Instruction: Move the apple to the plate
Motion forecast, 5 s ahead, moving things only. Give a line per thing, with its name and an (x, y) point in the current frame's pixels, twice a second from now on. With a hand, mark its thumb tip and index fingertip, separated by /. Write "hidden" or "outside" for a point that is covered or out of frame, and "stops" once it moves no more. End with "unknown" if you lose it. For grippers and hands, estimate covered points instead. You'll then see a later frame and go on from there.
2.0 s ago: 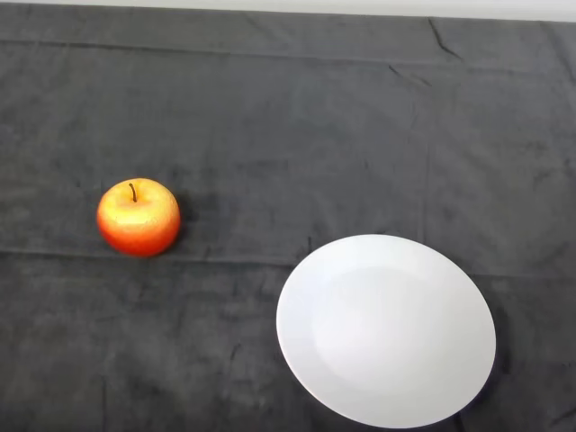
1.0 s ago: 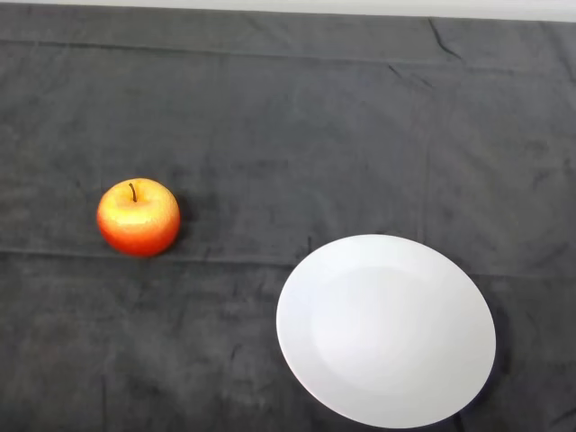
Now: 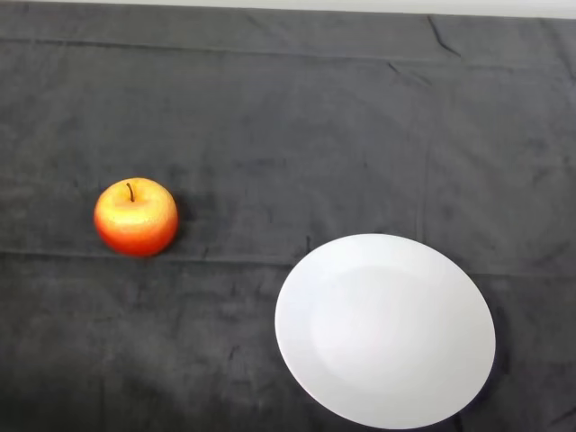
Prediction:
red-yellow apple: (139, 217) (139, 217) (139, 217) (139, 217) (139, 217) (152, 220) (172, 223) (184, 233) (189, 224) (221, 189) (328, 189)
black robot hand: outside outside outside (95, 217)/(2, 115) (131, 252)/(51, 80) (170, 281)/(130, 106) (189, 304)/(168, 131) (199, 276)/(209, 185) (205, 266)/(215, 176) (236, 238)/(245, 140) (329, 244)/(366, 138)

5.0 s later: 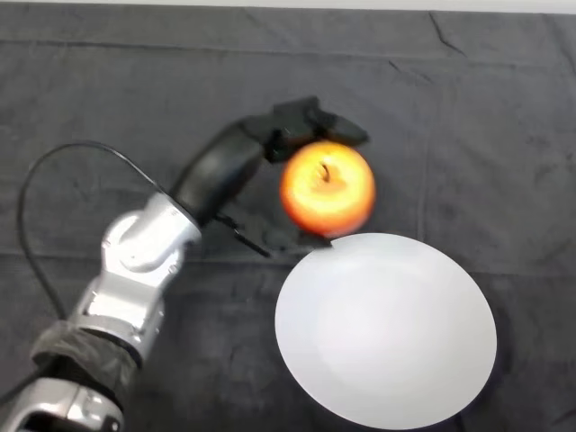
red-yellow apple: (328, 189) (375, 256) (379, 301) (373, 302) stops
black robot hand: (329, 244)/(366, 138) (369, 311)/(424, 213) (369, 353)/(431, 265) (360, 364)/(425, 249) (361, 370)/(417, 196) (348, 373)/(406, 189) (322, 337)/(363, 139) (268, 310)/(272, 108) (212, 278)/(187, 77) (148, 264)/(97, 70) (93, 231)/(0, 58)

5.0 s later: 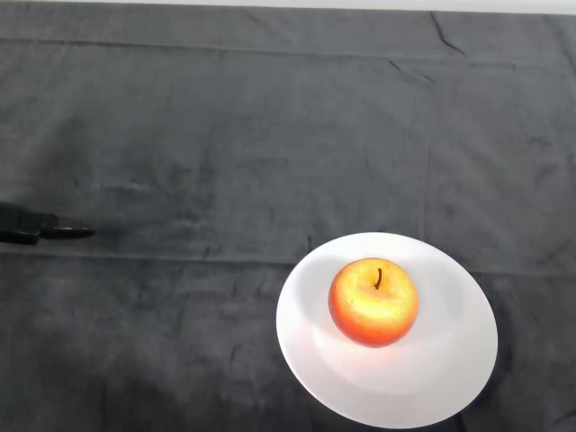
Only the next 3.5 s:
black robot hand: (93, 231)/(0, 58) (11, 203)/(0, 45) outside outside outside outside outside outside

